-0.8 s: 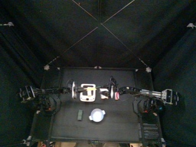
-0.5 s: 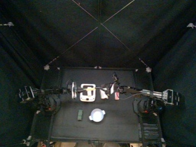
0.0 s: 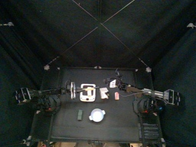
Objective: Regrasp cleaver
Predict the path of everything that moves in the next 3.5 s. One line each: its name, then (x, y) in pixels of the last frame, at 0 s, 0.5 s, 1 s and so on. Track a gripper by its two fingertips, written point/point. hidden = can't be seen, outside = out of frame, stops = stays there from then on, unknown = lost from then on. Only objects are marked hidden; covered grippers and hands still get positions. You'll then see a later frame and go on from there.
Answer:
robot's right gripper: (104, 81)/(108, 79) (103, 80)/(108, 78) (100, 84)/(103, 79) (98, 88)/(99, 81) (96, 91)/(97, 84) (96, 91)/(96, 86) (95, 91)/(95, 87) (96, 88)/(96, 86)

